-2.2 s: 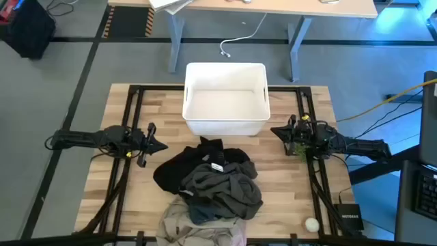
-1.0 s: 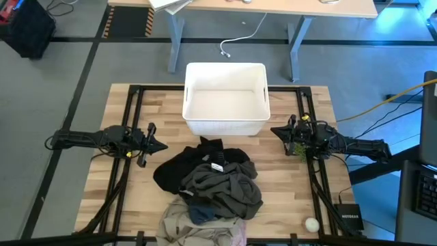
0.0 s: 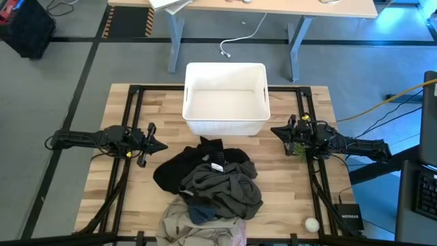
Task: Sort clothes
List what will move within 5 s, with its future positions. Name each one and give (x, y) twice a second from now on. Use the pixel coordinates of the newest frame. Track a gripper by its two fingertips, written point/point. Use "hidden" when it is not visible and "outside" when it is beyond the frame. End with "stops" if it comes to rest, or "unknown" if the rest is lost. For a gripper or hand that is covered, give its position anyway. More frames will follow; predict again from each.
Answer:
large black garment: (186, 168) (186, 168) (186, 168) (186, 168) (186, 168) (186, 168) (186, 168) (186, 168) (185, 165) (185, 159) (185, 153)
robot's left gripper: (168, 147)/(168, 147) (153, 134)/(153, 135) (169, 127)/(169, 127) (195, 144)/(195, 144) (198, 179)/(198, 179) (215, 173)/(214, 179) (216, 181)/(214, 191) (211, 169)/(208, 179) (170, 170)/(172, 179) (174, 171)/(176, 179) (178, 155)/(178, 155)
robot's right gripper: (271, 129)/(272, 128) (271, 129)/(272, 128) (272, 129)/(272, 129) (274, 130)/(274, 130) (277, 136)/(276, 131) (278, 139)/(275, 131) (275, 140)/(274, 133) (275, 140)/(273, 133) (275, 140)/(273, 133) (274, 138)/(272, 132) (273, 136)/(272, 130)

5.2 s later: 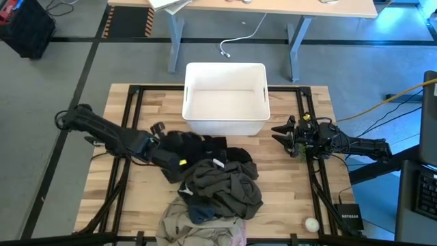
large black garment: (184, 150) (196, 125) (196, 103) (199, 105) (202, 122) (200, 130) (200, 130) (200, 130) (206, 126) (211, 108) (212, 96)
small black garment with tag: (225, 152) (240, 149) (252, 147) stops
robot's left gripper: (180, 140)/(180, 141) (190, 93)/(190, 94) (158, 21)/(159, 22) (214, 41)/(215, 42) (198, 65)/(203, 73) (166, 96)/(172, 104) (174, 138)/(177, 146) (188, 136)/(192, 143) (205, 135)/(205, 135) (213, 95)/(213, 95) (201, 49)/(202, 49)

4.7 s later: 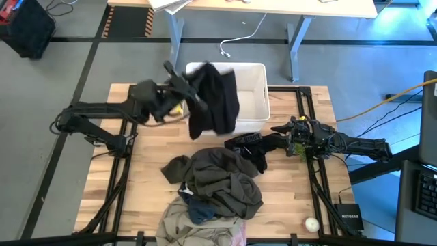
small black garment with tag: (254, 148) (254, 148) (254, 148) (254, 148) (254, 148) (254, 148) (254, 148) (254, 147) (253, 146) (251, 138) (244, 115)
robot's left gripper: (204, 65)/(204, 65) (211, 59)/(214, 61) (197, 82)/(201, 90) (194, 85)/(199, 94) (191, 99)/(194, 108) (183, 101)/(186, 110) stops
robot's right gripper: (271, 134)/(272, 128) (271, 134)/(272, 128) (272, 134)/(273, 128) (282, 131)/(281, 123) (271, 131)/(270, 123) (263, 154)/(263, 146) (259, 160)/(261, 152) (252, 157)/(258, 147) (255, 152)/(256, 150) (257, 149)/(258, 148) (257, 101)/(258, 100)

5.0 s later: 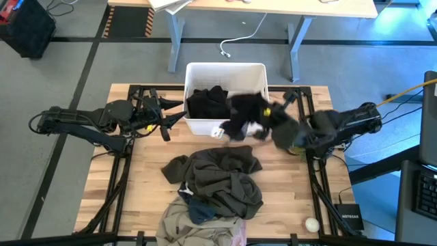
small black garment with tag: (244, 115) (241, 101) (238, 107) (239, 107) (239, 107) (239, 107) (239, 107) hidden hidden hidden hidden
dark grey sweatshirt: (220, 178) (220, 178) (220, 178) (220, 178) (220, 178) (220, 177) (220, 170) (221, 152) (222, 136) (222, 132) (222, 139)
robot's right gripper: (257, 101)/(258, 100) (244, 80)/(248, 76) (246, 103)/(252, 92) (228, 172)/(227, 159) (219, 184)/(218, 169) (217, 180)/(216, 171) (217, 171)/(217, 170) (230, 123)/(230, 122) (252, 36)/(253, 36) (231, 67)/(235, 62) (245, 78)/(253, 68)

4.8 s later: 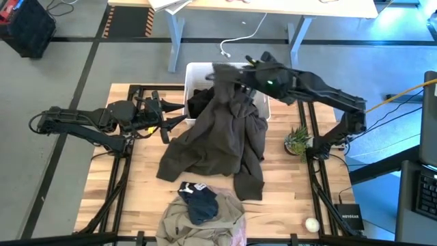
dark grey sweatshirt: (222, 138) (221, 141) (221, 141) (221, 141) (221, 141) (218, 141) (214, 141) (216, 128) (216, 131) (218, 137) (218, 137)
robot's right gripper: (237, 76)/(244, 66) (253, 104)/(259, 94) (265, 158)/(266, 147) (253, 172)/(255, 162) (243, 164)/(245, 157) (237, 166)/(238, 165) (220, 157)/(220, 157) (236, 71)/(237, 70) (247, 82)/(252, 74) (249, 115)/(253, 104) (258, 137)/(262, 127)

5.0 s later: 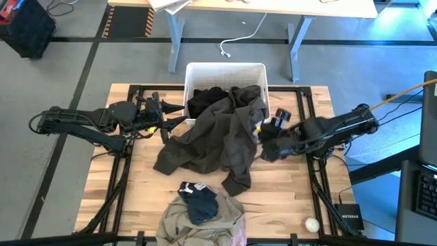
dark grey sweatshirt: (218, 137) (218, 137) (218, 136) (217, 136) (217, 134) (226, 117) (231, 113) (231, 119) (229, 124) stops
robot's right gripper: (258, 137)/(262, 127) (254, 162)/(257, 153) (234, 149)/(237, 142) (222, 147)/(224, 142) (208, 125)/(208, 124) (222, 67)/(222, 67) (232, 80)/(236, 75) (238, 92)/(244, 82) (244, 109)/(250, 100) (234, 91)/(241, 82) (249, 128)/(253, 118)

